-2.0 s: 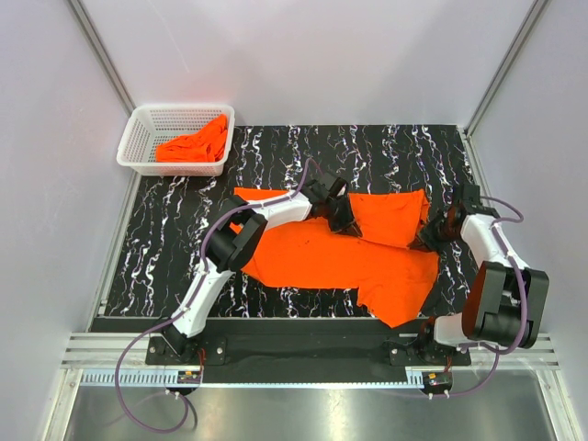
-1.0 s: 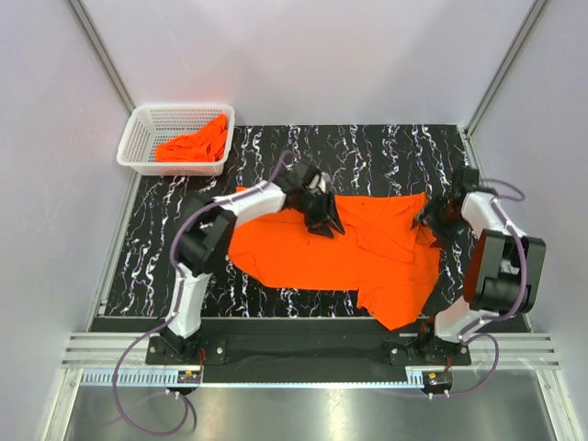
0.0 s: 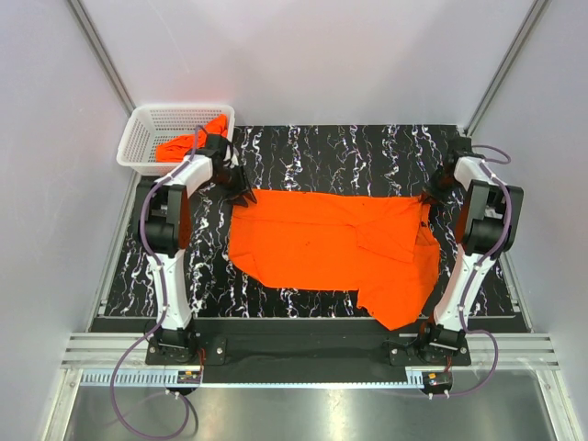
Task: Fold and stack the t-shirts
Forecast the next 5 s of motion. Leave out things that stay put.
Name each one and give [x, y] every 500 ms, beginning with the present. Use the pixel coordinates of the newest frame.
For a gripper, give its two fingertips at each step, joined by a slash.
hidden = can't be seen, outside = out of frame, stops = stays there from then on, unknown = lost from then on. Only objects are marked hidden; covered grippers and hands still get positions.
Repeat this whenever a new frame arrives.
orange t-shirt: [341, 246] [349, 241] [354, 234] [355, 232] [355, 232] [353, 234] [351, 235] [351, 235] [347, 226] [343, 216] [343, 216]
robot's left gripper: [248, 205]/[255, 201] [245, 200]/[253, 197] [241, 200]/[253, 195] [248, 206]/[261, 203] [282, 237]/[292, 236] [268, 261]/[278, 260] [253, 258]/[264, 255] [269, 203]/[269, 203] [262, 189]/[262, 189] [254, 176]/[258, 174] [263, 188]/[273, 185]
robot's right gripper: [423, 202]/[423, 203] [429, 195]/[429, 195] [425, 173]/[432, 181] [422, 175]/[439, 190] [385, 212]/[407, 226] [388, 231]/[411, 244] [386, 224]/[406, 236] [394, 208]/[397, 209] [387, 203]/[389, 204] [376, 187]/[384, 192] [389, 202]/[410, 215]

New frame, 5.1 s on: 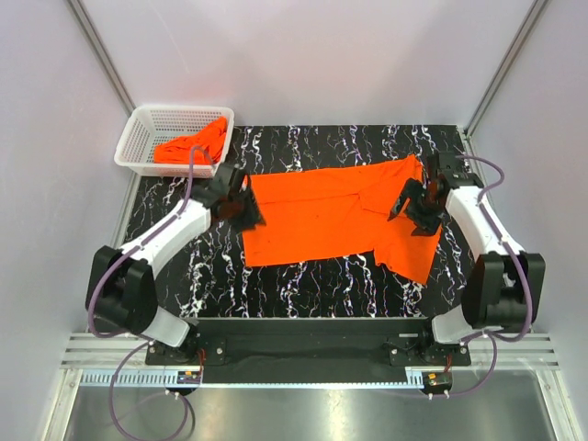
robot's left gripper: [255, 226]/[265, 222] [247, 262]/[257, 251] [246, 264]/[254, 254] [243, 271]/[250, 261] [249, 264]/[249, 264] [239, 254]/[239, 254] [241, 254]/[241, 254] [241, 253]/[241, 253] [239, 261]/[239, 261] [236, 265]/[236, 265] [240, 235]/[240, 235]
robot's right gripper: [390, 219]/[412, 233] [398, 232]/[421, 247] [405, 234]/[428, 250] [403, 234]/[425, 250] [408, 235]/[425, 249] [415, 259]/[426, 270] [418, 262]/[428, 271] [423, 268]/[423, 269] [424, 269]/[424, 269] [431, 265]/[431, 265] [432, 223]/[432, 223]

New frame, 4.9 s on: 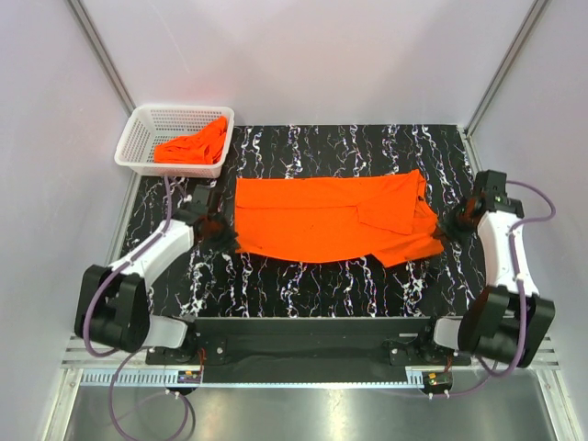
orange t-shirt: [337, 219] [336, 207] stops
robot's left gripper: [238, 246]/[238, 246] [239, 221]/[239, 221] [239, 211]/[239, 211] [237, 212]/[237, 212] [236, 212]/[236, 212] [219, 208]/[231, 200] [256, 217]/[261, 216] [261, 223]/[265, 222] [258, 224]/[261, 223] [255, 224]/[259, 223] [255, 211]/[260, 209]
robot's right gripper: [434, 236]/[434, 236] [426, 198]/[426, 198] [419, 188]/[419, 188] [417, 187]/[417, 187] [414, 189]/[414, 189] [418, 179]/[430, 191] [352, 207]/[355, 208] [352, 214]/[352, 214] [350, 210]/[350, 210] [349, 204]/[349, 204] [347, 196]/[357, 200]

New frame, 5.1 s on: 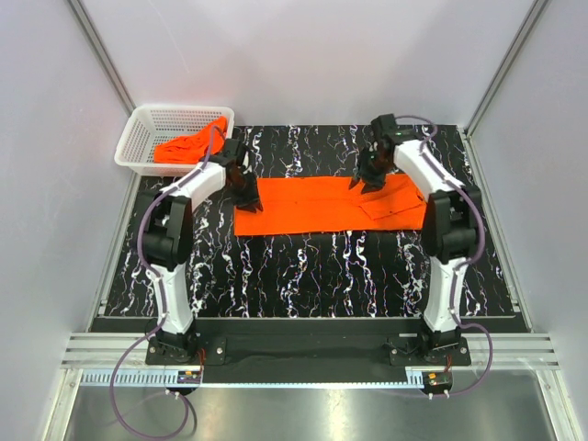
orange t-shirt: [335, 204] [333, 209] [328, 224] [326, 227] [325, 213] [323, 213] [321, 216] stops
robot's left gripper: [256, 211]/[261, 209] [252, 232]/[257, 230] [264, 277]/[270, 277] [279, 250]/[288, 250] [265, 237]/[275, 237] [282, 254]/[292, 254] [298, 263]/[308, 262] [288, 258]/[299, 258] [268, 263]/[282, 262] [265, 276]/[279, 274] [273, 288]/[285, 284]
robot's right gripper: [352, 188]/[362, 193] [398, 207]/[399, 207] [396, 212]/[396, 212] [392, 204]/[392, 204] [381, 172]/[382, 172] [353, 157]/[354, 158] [334, 154]/[336, 156] [338, 163]/[344, 167] [358, 210]/[375, 220] [355, 272]/[369, 284] [349, 285]/[359, 293]

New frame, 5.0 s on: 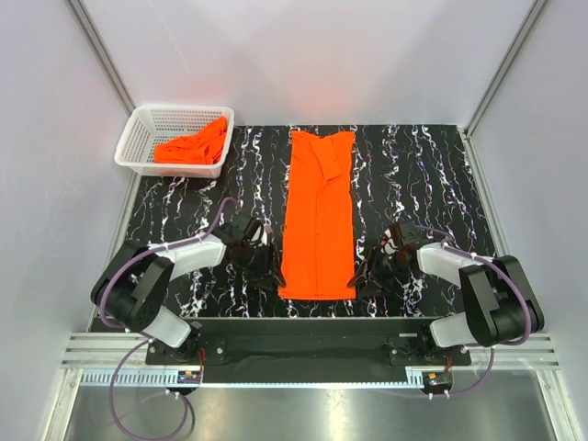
orange t-shirt: [320, 217] [320, 217] [319, 220] [320, 228] [319, 206] [319, 195] stops
robot's left gripper: [273, 288]/[285, 284] [276, 290]/[285, 287] [281, 293]/[282, 292] [284, 302]/[284, 302] [293, 230]/[293, 230] [289, 199]/[289, 199] [287, 196]/[287, 196] [288, 194]/[289, 193] [277, 195]/[282, 192] [298, 211]/[302, 210] [299, 182]/[305, 179]
robot's right gripper: [349, 285]/[359, 293] [348, 287]/[355, 293] [352, 295]/[352, 295] [355, 297]/[355, 297] [355, 247]/[355, 247] [353, 201]/[353, 201] [353, 199]/[353, 199] [352, 197]/[352, 197] [356, 200]/[364, 207] [338, 215]/[340, 216] [339, 178]/[343, 179]

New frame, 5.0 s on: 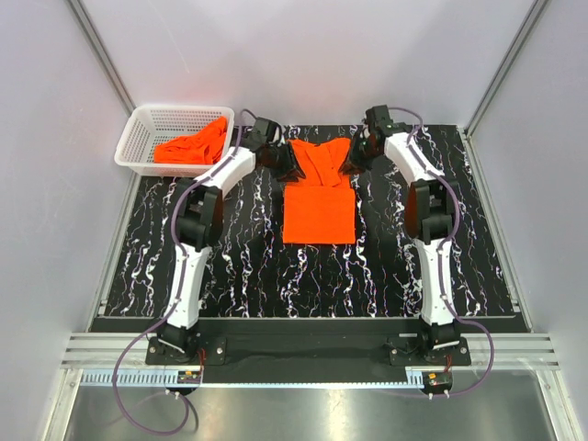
orange t-shirt: [319, 193] [318, 194] [318, 196] [321, 198] [321, 198] [321, 198] [321, 198] [321, 198] [321, 199] [318, 215] [314, 240]
robot's left gripper: [298, 180]/[304, 176] [297, 203]/[302, 201] [285, 235]/[288, 234] [277, 241]/[283, 239] [282, 270]/[294, 257] [288, 266]/[292, 251] [292, 256]/[294, 244] [290, 255]/[292, 246] [290, 248]/[290, 248] [284, 265]/[284, 265] [284, 295]/[284, 295]
robot's right gripper: [341, 172]/[344, 174] [340, 205]/[346, 209] [335, 235]/[336, 236] [355, 238]/[358, 241] [358, 247]/[368, 261] [361, 249]/[367, 262] [358, 241]/[363, 252] [356, 240]/[360, 249] [356, 244]/[357, 246] [358, 258]/[358, 258] [354, 281]/[354, 281]

